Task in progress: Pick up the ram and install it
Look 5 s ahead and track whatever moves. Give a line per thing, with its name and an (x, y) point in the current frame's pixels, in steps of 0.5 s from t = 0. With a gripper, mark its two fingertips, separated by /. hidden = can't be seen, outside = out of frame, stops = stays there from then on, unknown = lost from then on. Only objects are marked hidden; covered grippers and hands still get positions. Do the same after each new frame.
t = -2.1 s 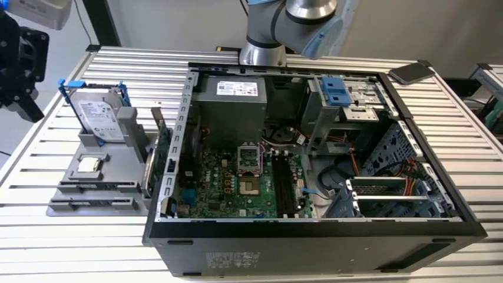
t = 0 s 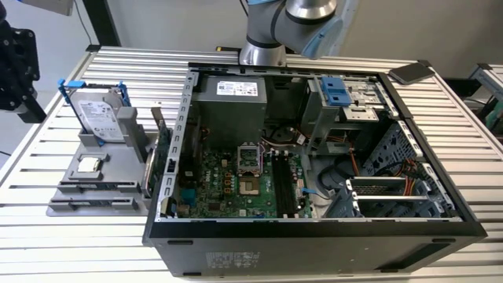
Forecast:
gripper: (37, 118)/(37, 118) (37, 119)/(37, 119) (37, 119)/(37, 119) (37, 119)/(37, 119) (38, 118)/(38, 118) (38, 118)/(38, 118) (38, 119)/(38, 119) (38, 119)/(38, 119) (38, 119)/(38, 119) (43, 90)/(19, 138) (43, 90)/(19, 138)

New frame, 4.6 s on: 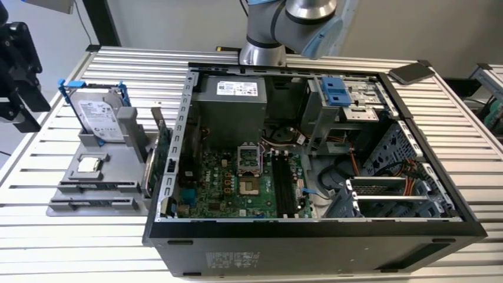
gripper: (43, 90)/(19, 138) (43, 90)/(19, 138) (44, 90)/(19, 138) (49, 93)/(18, 141) (52, 97)/(21, 144) (50, 112)/(35, 135) (46, 126)/(46, 126) (46, 126)/(46, 126) (46, 127)/(46, 127) (46, 128)/(46, 128) (55, 100)/(25, 148)

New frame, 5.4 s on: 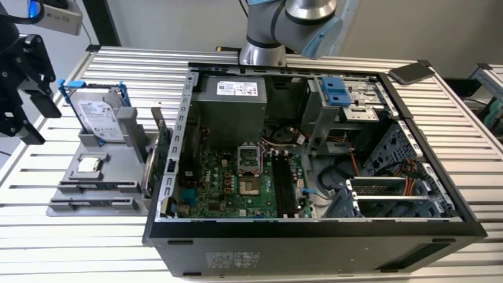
gripper: (55, 100)/(24, 148) (56, 102)/(26, 150) (58, 106)/(28, 154) (60, 119)/(31, 167) (63, 123)/(34, 171) (65, 127)/(37, 175) (65, 129)/(39, 177) (66, 132)/(41, 181) (68, 135)/(43, 184) (70, 138)/(46, 187) (72, 142)/(49, 190)

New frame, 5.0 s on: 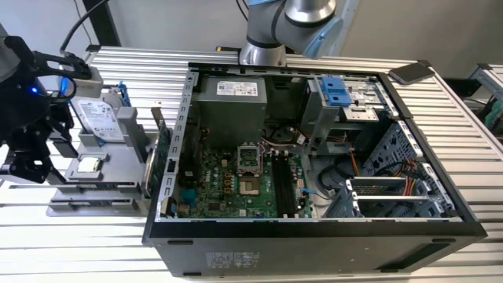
gripper: (72, 142)/(49, 190) (74, 145)/(51, 193) (76, 149)/(54, 196) (79, 152)/(57, 199) (81, 155)/(60, 202) (83, 157)/(62, 204) (85, 160)/(64, 206) (87, 162)/(66, 208) (89, 164)/(68, 210) (91, 166)/(71, 212) (93, 169)/(74, 214)

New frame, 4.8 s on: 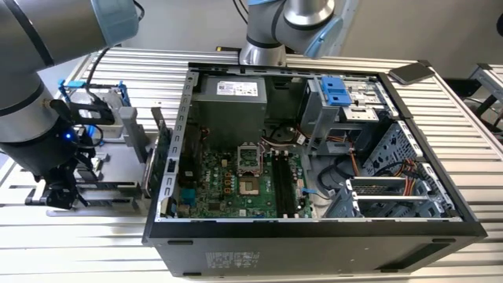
gripper: (92, 168)/(73, 213) (95, 171)/(76, 215) (96, 173)/(78, 218) (98, 175)/(80, 219) (99, 177)/(81, 221) stops

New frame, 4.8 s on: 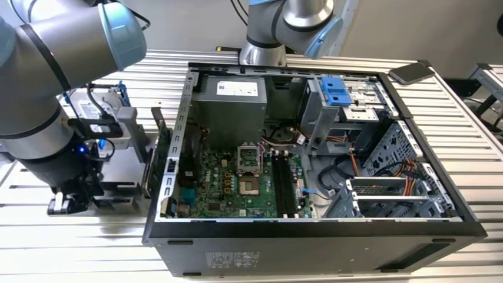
RAM stick: (92, 203) (92, 203) (92, 202) (93, 200) (94, 199) (94, 199) (91, 196) (89, 194) (86, 191) (83, 187) (80, 184)
gripper: (99, 177)/(84, 220) (99, 177)/(85, 220) (95, 200)/(95, 200) (95, 200)/(95, 200) (95, 200)/(95, 200) (95, 200)/(95, 200) (93, 198)/(93, 198) (91, 194)/(91, 194) (88, 191)/(88, 191) (86, 189)/(86, 189) (83, 185)/(83, 185)

